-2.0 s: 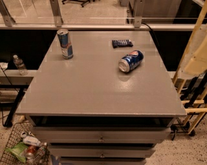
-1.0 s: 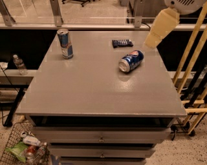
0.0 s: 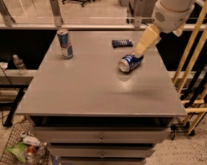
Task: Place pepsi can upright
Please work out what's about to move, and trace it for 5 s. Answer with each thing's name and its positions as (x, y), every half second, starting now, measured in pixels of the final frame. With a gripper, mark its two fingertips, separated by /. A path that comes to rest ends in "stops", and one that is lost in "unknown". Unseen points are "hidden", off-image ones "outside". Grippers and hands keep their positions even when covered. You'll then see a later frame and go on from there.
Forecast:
blue pepsi can: (131, 61) (131, 61) (131, 61) (131, 61) (131, 61) (131, 61) (131, 61) (131, 61) (131, 61) (131, 60) (136, 56)
robot gripper with yellow fingers: (137, 56)/(178, 35) (130, 48)/(171, 40) (128, 44)/(170, 47) (127, 44)/(170, 54) (122, 41)/(162, 59) (118, 44)/(155, 60) (115, 47)/(151, 63) (114, 51)/(145, 67) (118, 55)/(139, 68) (122, 58)/(137, 66) (126, 56)/(143, 63)

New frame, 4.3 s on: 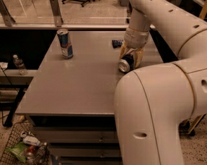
blue pepsi can: (130, 61) (134, 57) (138, 53) (136, 51) (137, 51) (138, 52) (137, 53) (133, 53) (132, 53) (134, 53) (138, 53)
robot gripper with yellow fingers: (121, 58)/(136, 68) (124, 57)/(141, 64) (128, 55)/(146, 60) (125, 53)/(143, 58) (127, 53)/(145, 58) (128, 55)/(147, 59) (128, 57)/(148, 59) (124, 58)/(142, 60) (123, 57)/(141, 59) (125, 57)/(141, 58) (129, 58)/(140, 58)

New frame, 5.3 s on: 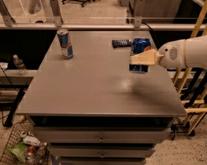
blue pepsi can: (140, 55) (140, 55) (138, 58) (136, 62) (135, 64) (134, 65) (130, 67) (125, 71) (122, 73) (121, 75) (119, 77)
robot gripper with yellow fingers: (130, 60)/(140, 58) (130, 60)/(140, 58) (129, 65)/(138, 60) (127, 71)/(137, 62) (126, 73)/(136, 63) (125, 74)/(135, 63) (121, 77)/(131, 65) (116, 80)/(127, 69) (114, 83)/(124, 71) (113, 85)/(123, 71) (112, 86)/(121, 73)

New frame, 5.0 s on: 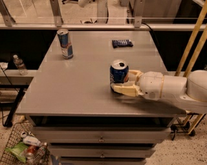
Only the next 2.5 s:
blue pepsi can: (119, 77) (118, 77) (117, 77) (116, 78) (117, 81) (117, 81)
robot gripper with yellow fingers: (112, 86)/(121, 73) (111, 86)/(120, 73) (109, 88)/(119, 72) (108, 92)/(120, 70) (109, 102)/(124, 64) (113, 101)/(126, 62)

